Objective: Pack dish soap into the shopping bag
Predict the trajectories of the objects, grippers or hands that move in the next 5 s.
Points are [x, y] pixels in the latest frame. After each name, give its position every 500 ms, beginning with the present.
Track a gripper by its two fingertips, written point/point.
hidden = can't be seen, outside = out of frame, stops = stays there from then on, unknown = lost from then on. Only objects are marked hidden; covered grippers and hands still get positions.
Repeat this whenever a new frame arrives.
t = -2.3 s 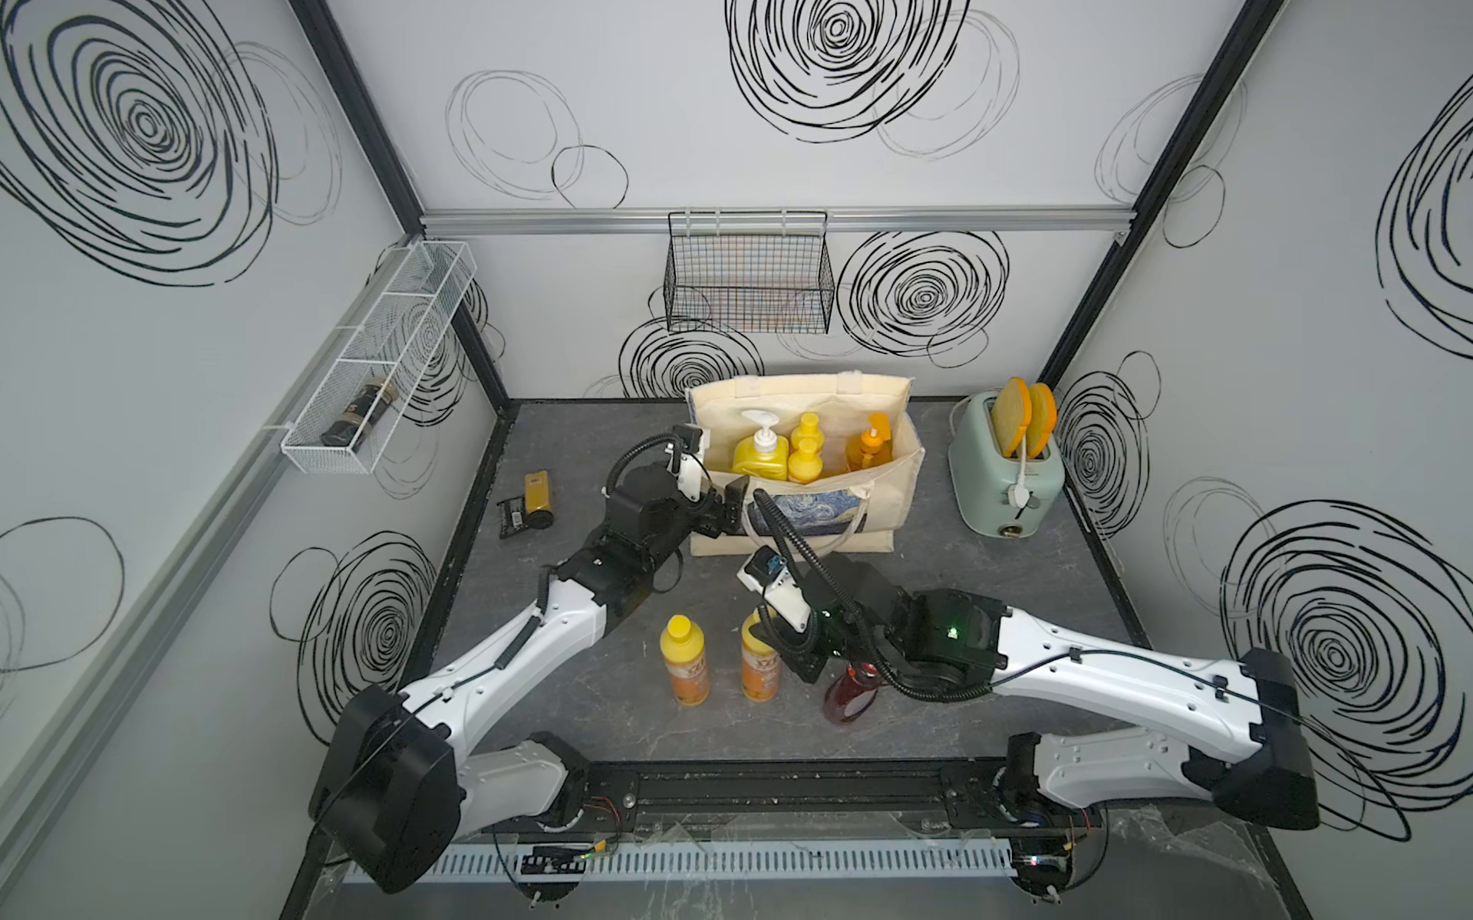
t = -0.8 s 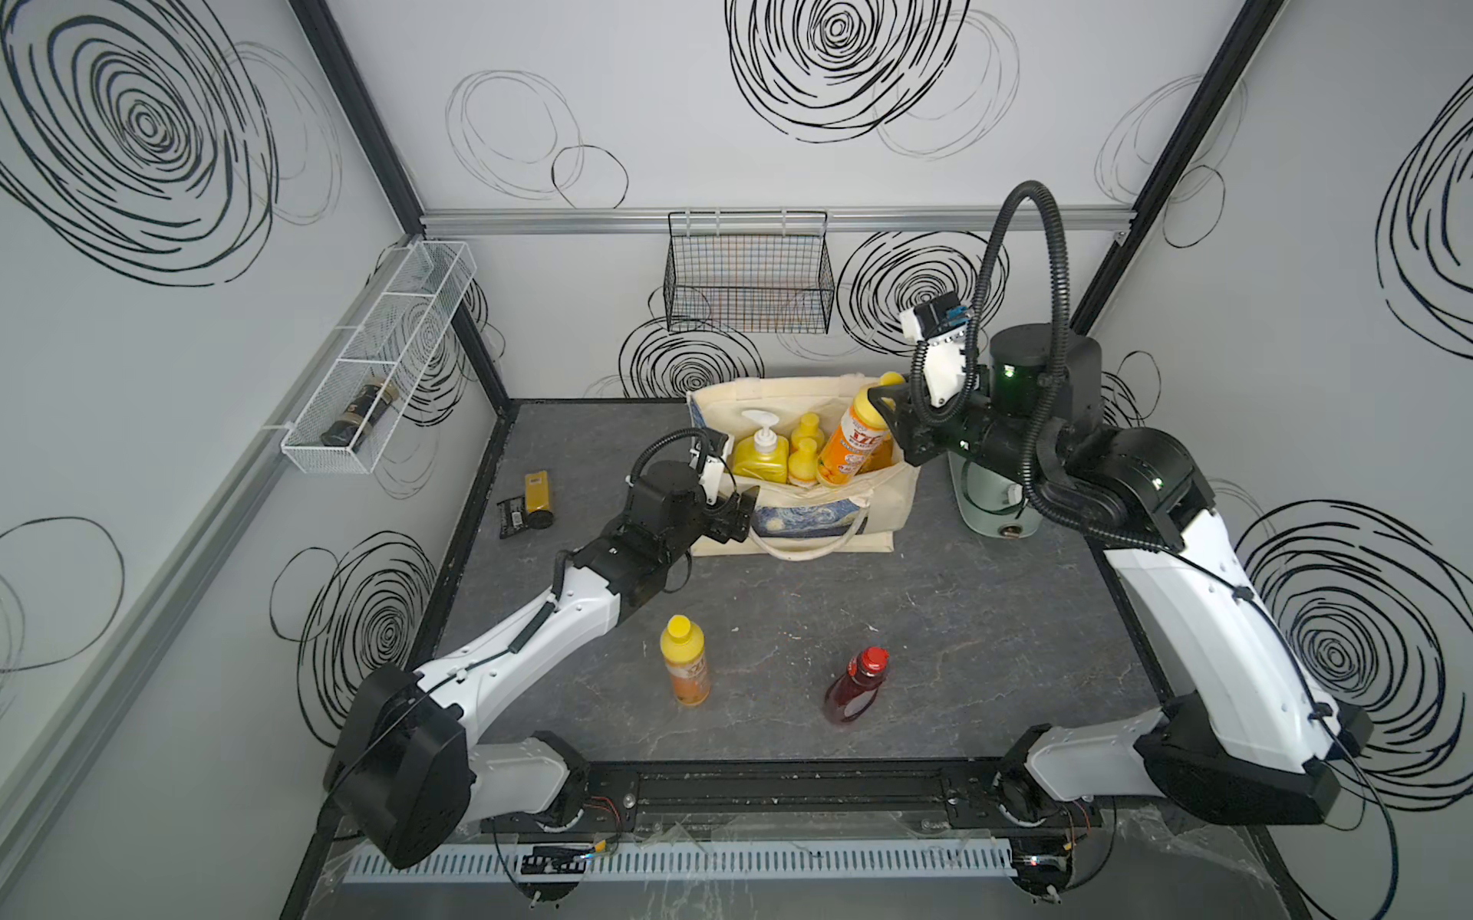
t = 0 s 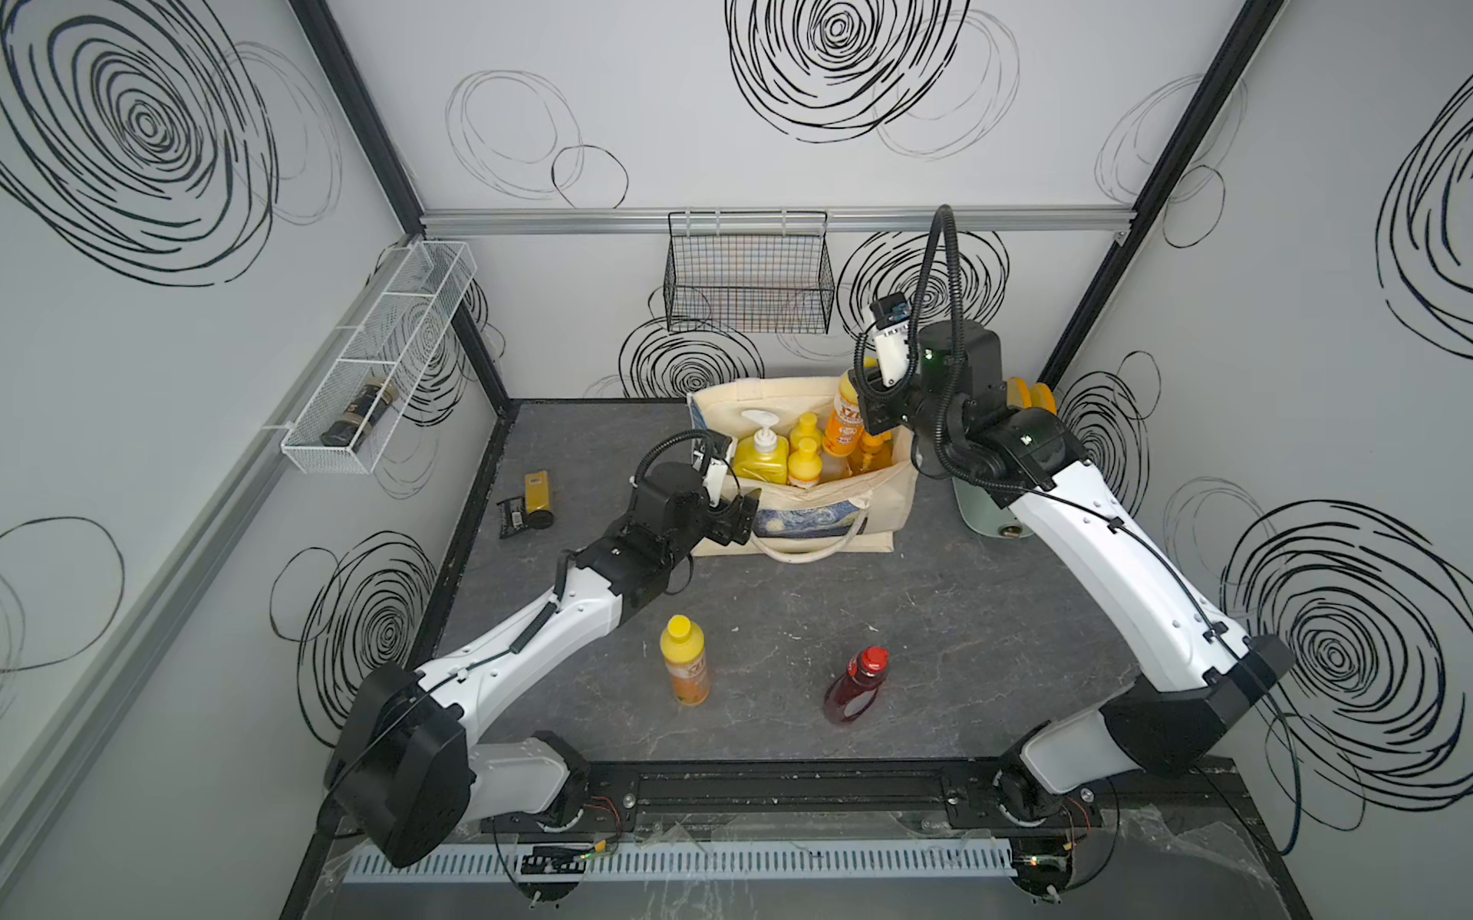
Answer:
orange soap bottle with yellow cap: [845, 419] [841, 417] [835, 439] stops
left gripper: [753, 495]/[757, 501] [753, 495]/[758, 501] [755, 495]/[759, 501] [755, 495]/[760, 502] [757, 497]/[762, 504] [746, 491]/[757, 496] [708, 473]/[734, 470] [661, 469]/[684, 460] [644, 471]/[665, 462] stops
right gripper: [847, 391]/[868, 379] [840, 386]/[860, 377] [829, 408]/[850, 401] [826, 417]/[847, 410] [822, 425]/[844, 418] [829, 415]/[860, 404] [870, 435]/[908, 415] [820, 529]/[855, 504] [756, 595]/[785, 566] [712, 629]/[740, 594] [678, 644]/[702, 613]

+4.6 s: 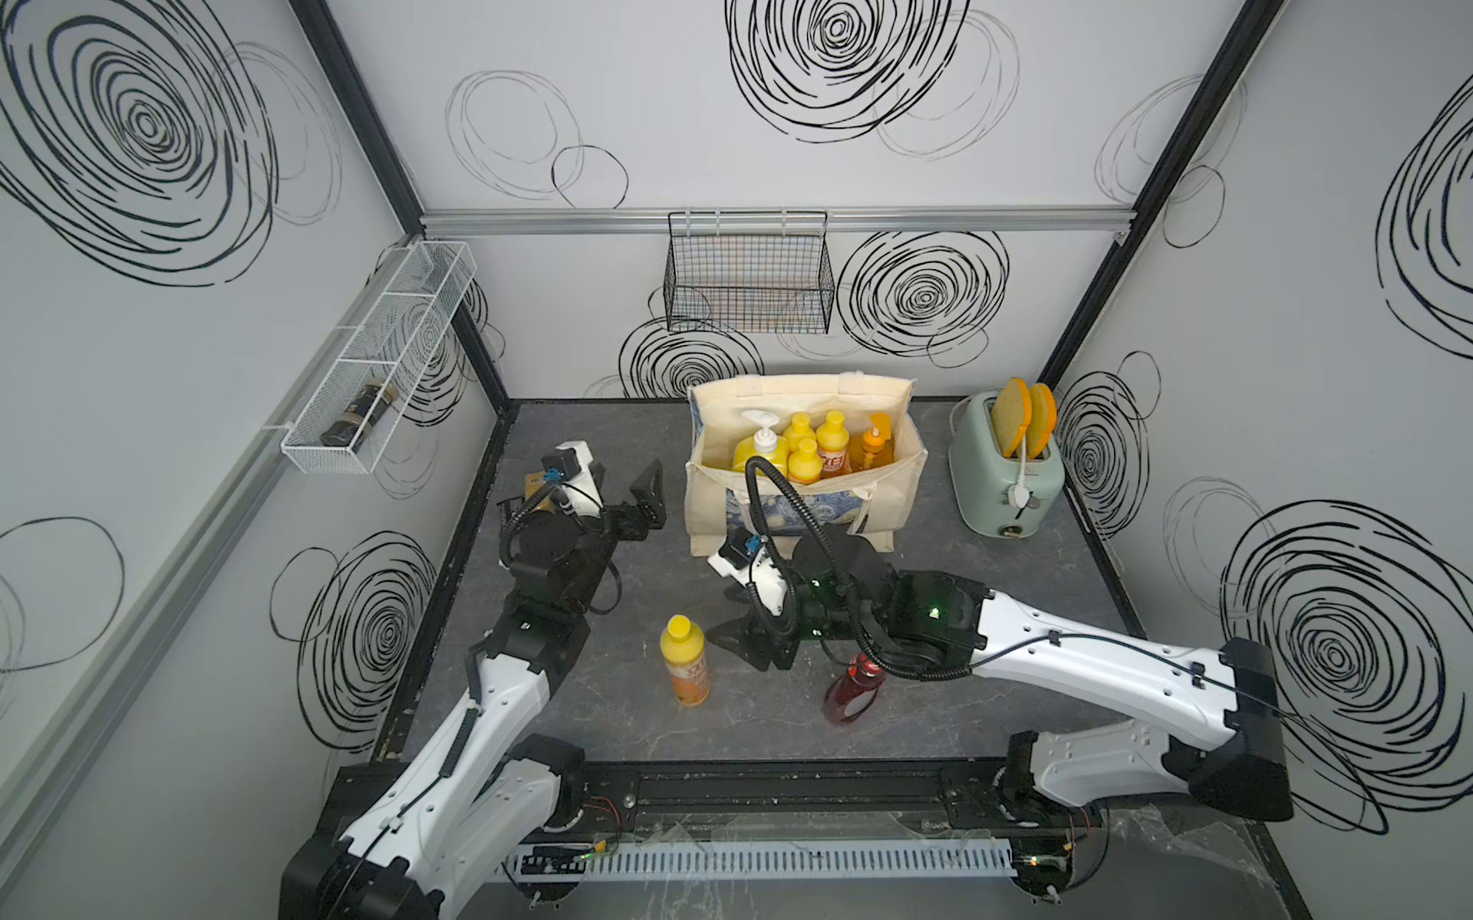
orange soap bottle with yellow cap: [684, 660] [684, 660] [684, 660] [685, 659] [705, 649] [768, 613] [799, 586] [824, 503] [849, 458] [864, 427] [848, 433]
left gripper: [640, 472]/[660, 460] [638, 472]/[658, 460] [638, 472]/[658, 460] [638, 472]/[658, 460] [638, 472]/[659, 460] [654, 473]/[674, 464] [707, 472]/[728, 465] [735, 478]/[743, 482] [745, 487]/[751, 493] stops
right gripper: [704, 635]/[732, 598] [672, 646]/[695, 616] [669, 646]/[692, 618] [667, 643]/[691, 619] [689, 625]/[711, 608] [756, 584]/[776, 569] [792, 556]/[815, 540] [835, 473]/[862, 455] [859, 427]/[883, 411] [872, 394]/[893, 381] [853, 399]/[873, 387]

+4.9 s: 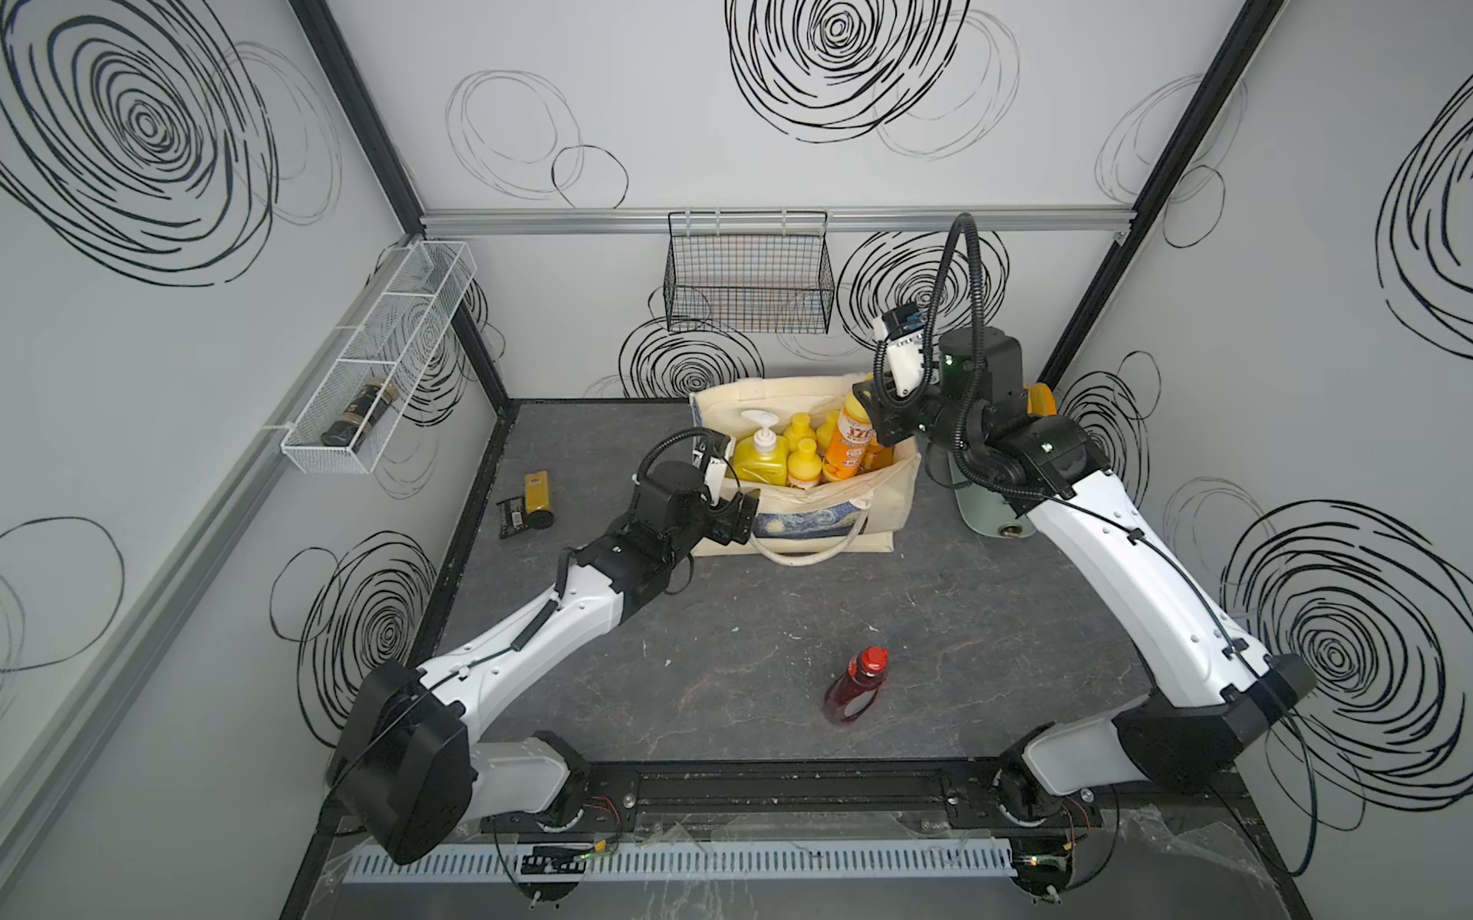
orange soap bottle with yellow cap: [849, 432] [845, 437] [841, 450] [839, 459] [838, 467] stops
left gripper: [753, 495]/[757, 501] [753, 495]/[757, 501] [753, 495]/[757, 501] [754, 495]/[758, 501] [755, 495]/[759, 501] [749, 491]/[758, 495] [730, 463]/[749, 459] [711, 396]/[732, 386] [705, 415]/[720, 413] [700, 431]/[711, 435] [698, 431]/[707, 433]
right gripper: [854, 398]/[875, 386] [847, 402]/[868, 391] [840, 419]/[860, 409] [834, 434]/[855, 425] [830, 447]/[851, 438] [823, 442]/[847, 434] [841, 414]/[868, 407] [928, 393]/[944, 384] [911, 415]/[924, 406] [899, 432]/[909, 424] [903, 432]/[910, 425]

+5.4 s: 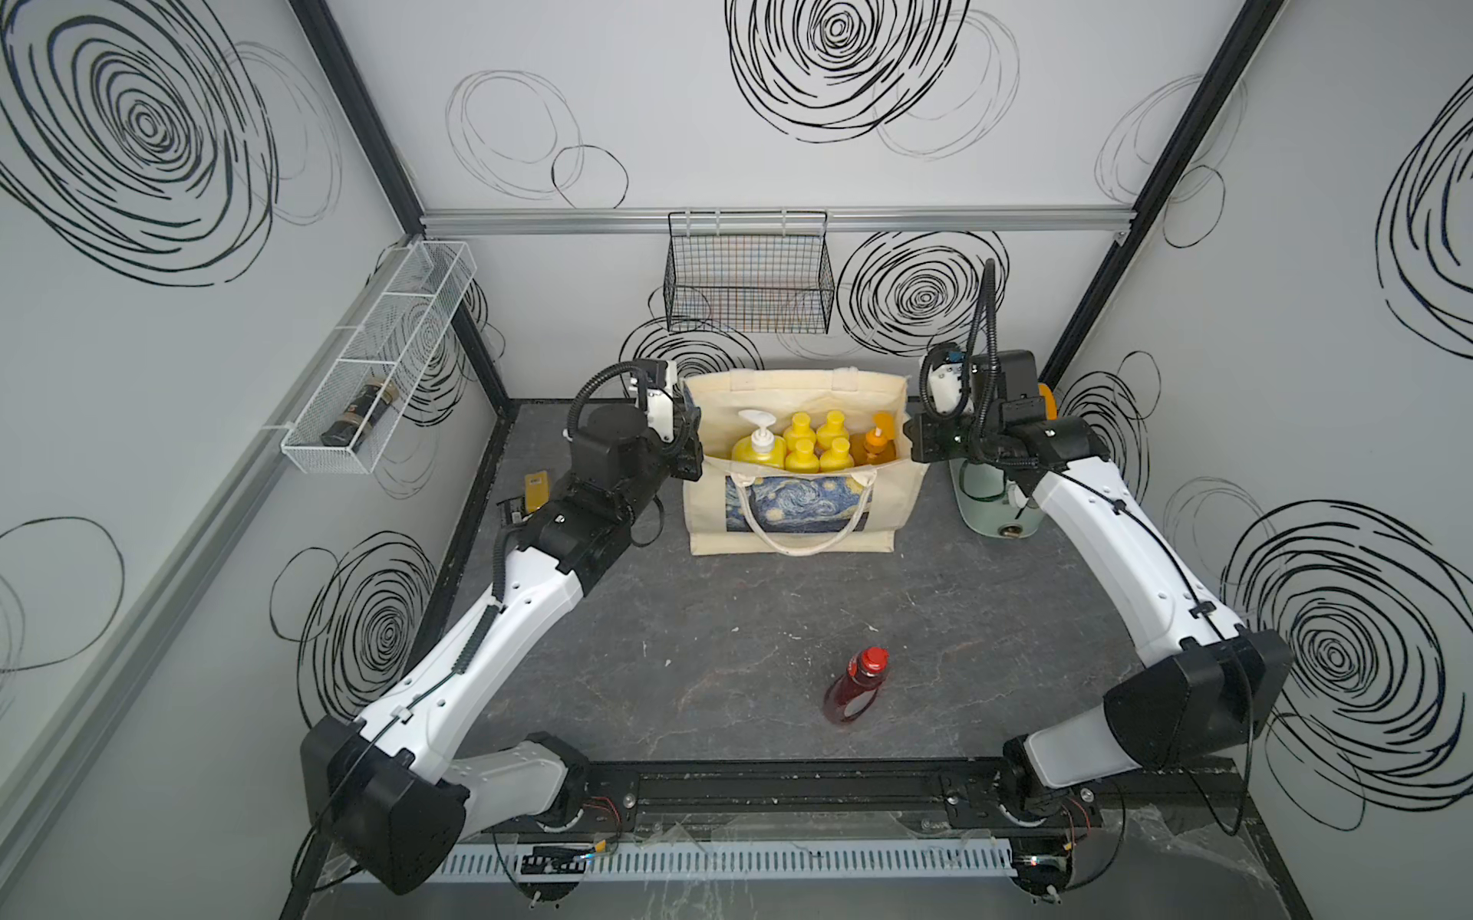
left gripper: [693, 423]/[700, 426] [700, 428]/[709, 430] [701, 432]/[710, 435] [697, 442]/[706, 446] [692, 450]/[703, 453] [677, 449]/[697, 444] [684, 467]/[704, 465] [714, 549]/[744, 536] [774, 645]/[810, 653] [817, 690]/[851, 712] [830, 692]/[865, 719]
right gripper: [905, 430]/[911, 423] [905, 430]/[911, 423] [905, 428]/[912, 421] [906, 427]/[913, 420] [903, 421]/[913, 414] [907, 400]/[934, 393] [905, 451]/[932, 442] [914, 455]/[946, 444] [903, 509]/[933, 494] [893, 557]/[920, 543] [891, 559]/[919, 545]

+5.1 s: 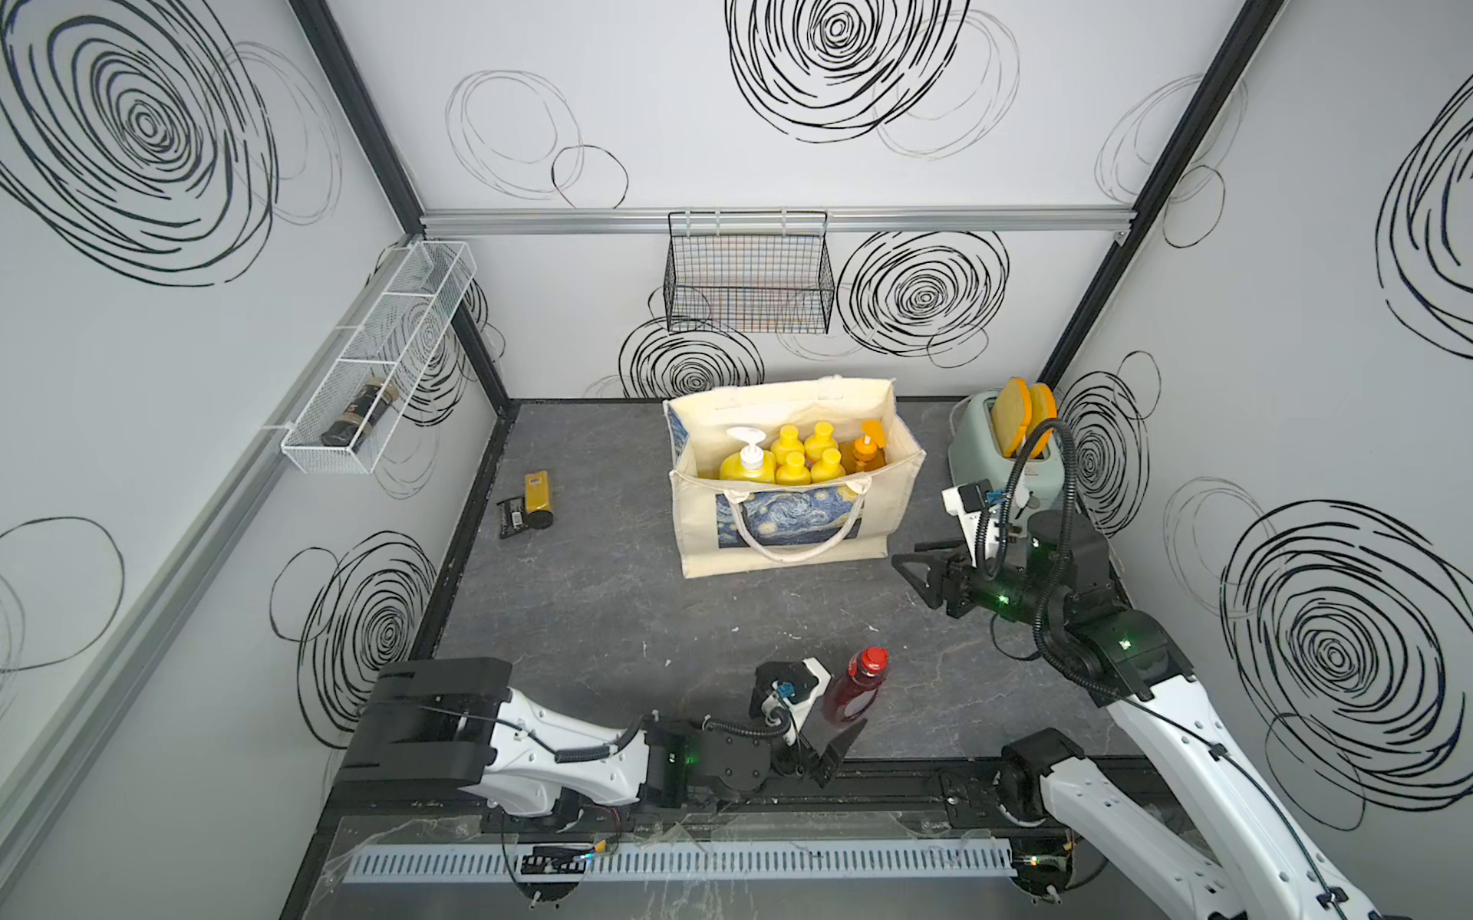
red soap bottle: [856, 685] [862, 691] [849, 682] [809, 651] [779, 627] [764, 614] stops
left gripper: [833, 692]/[868, 720] [846, 687]/[882, 707] [837, 673]/[874, 688] [794, 649]/[831, 661] [763, 629]/[803, 635] [748, 614]/[796, 612] [741, 614]/[810, 621] [718, 579]/[759, 566] [656, 402]/[679, 385] [681, 419]/[701, 412] [702, 481]/[718, 483]
right gripper: [891, 559]/[918, 545] [891, 559]/[918, 545] [890, 560]/[917, 546] [888, 562]/[914, 548] [884, 564]/[910, 550] [879, 566]/[905, 552] [877, 568]/[905, 552] [881, 534]/[911, 520] [899, 398]/[931, 391] [898, 407]/[915, 398] [898, 444]/[911, 435]

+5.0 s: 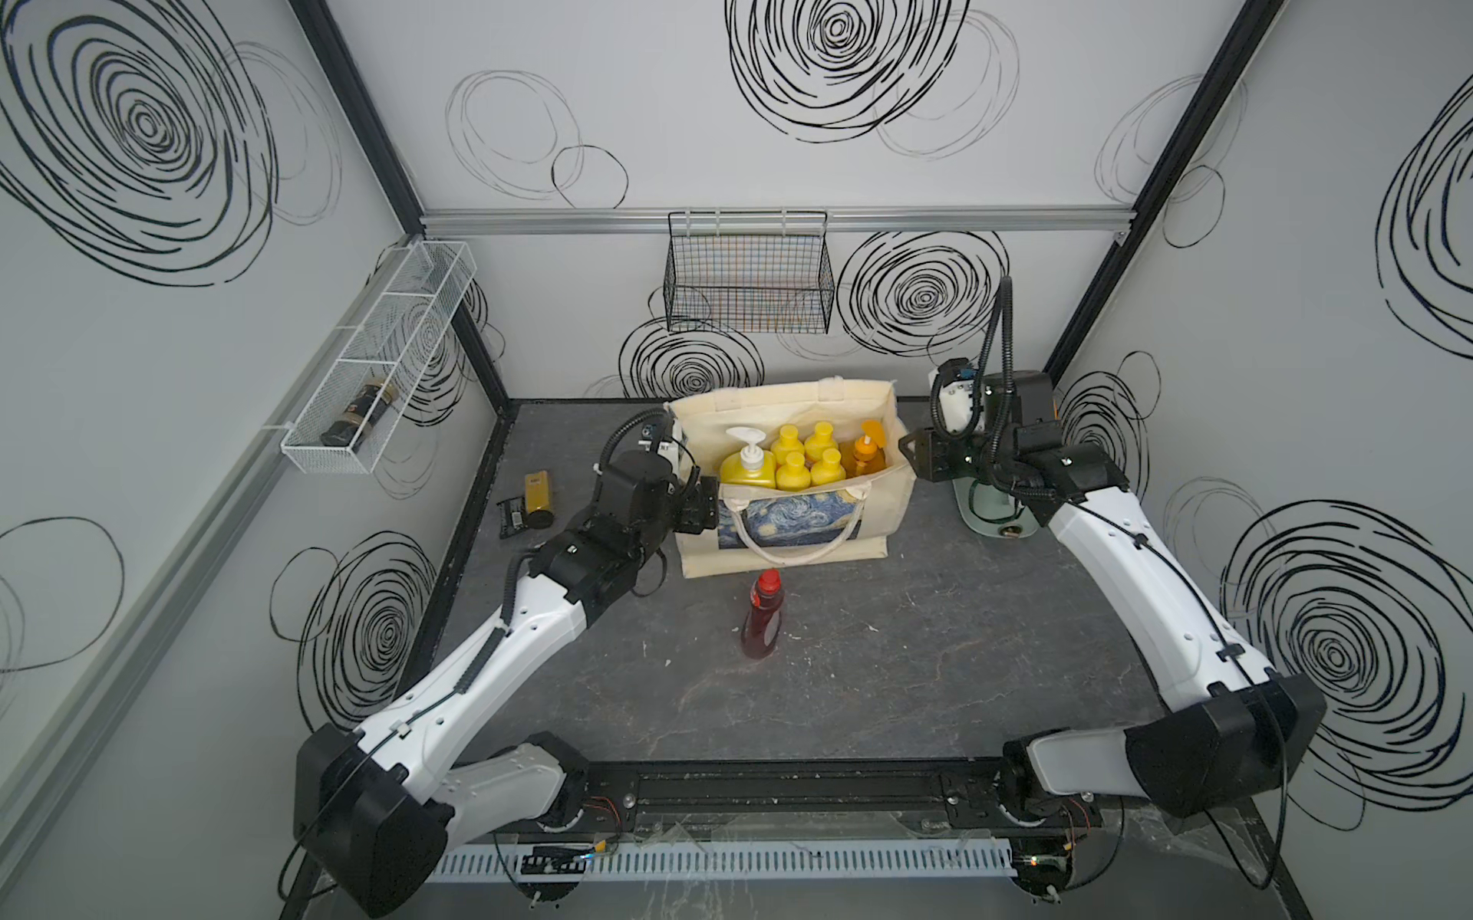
left gripper: [702, 481]/[718, 483] [715, 505]/[725, 507] [702, 492]/[718, 495] [691, 435]/[710, 431] [686, 422]/[705, 419] [689, 433]/[698, 433] [693, 434]/[702, 434] [697, 436]/[706, 436] [699, 434]/[708, 433] [685, 439]/[698, 437] [665, 453]/[684, 451]
right gripper: [898, 444]/[911, 435] [899, 467]/[908, 460] [914, 442]/[930, 428] [908, 404]/[927, 391] [890, 409]/[908, 393] [890, 417]/[905, 404] [896, 419]/[906, 410] [904, 420]/[911, 413] [910, 422]/[919, 413] [901, 420]/[919, 408] [884, 412]/[914, 398]

